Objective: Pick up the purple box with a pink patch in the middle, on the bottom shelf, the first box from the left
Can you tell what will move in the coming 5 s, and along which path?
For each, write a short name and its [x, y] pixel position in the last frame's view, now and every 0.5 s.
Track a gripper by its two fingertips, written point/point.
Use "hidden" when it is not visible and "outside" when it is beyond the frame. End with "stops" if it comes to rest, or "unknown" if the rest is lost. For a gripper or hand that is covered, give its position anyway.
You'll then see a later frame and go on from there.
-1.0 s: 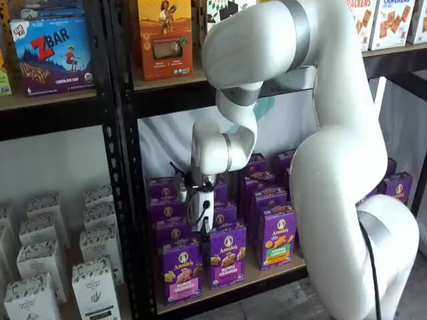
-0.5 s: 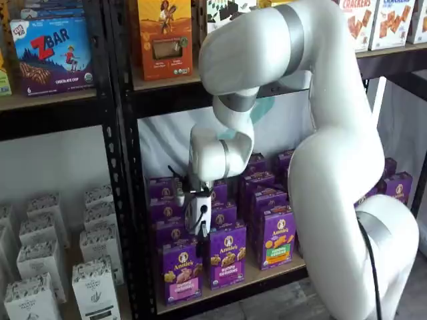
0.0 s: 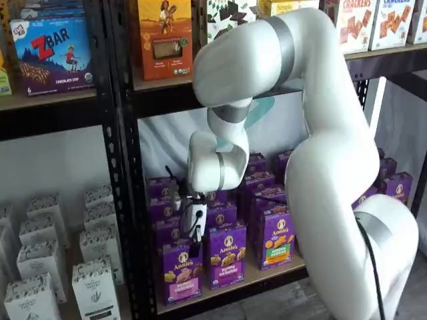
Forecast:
white gripper with black fingers: [194, 257]/[188, 239] [193, 256]/[186, 238] [194, 261]/[186, 243] [195, 265]/[187, 247] [193, 267]/[185, 248] [189, 270]/[182, 251] [186, 271]/[179, 253] [185, 271]/[178, 253] [185, 270]/[179, 257] [184, 269]/[181, 261] [185, 268]/[181, 260]

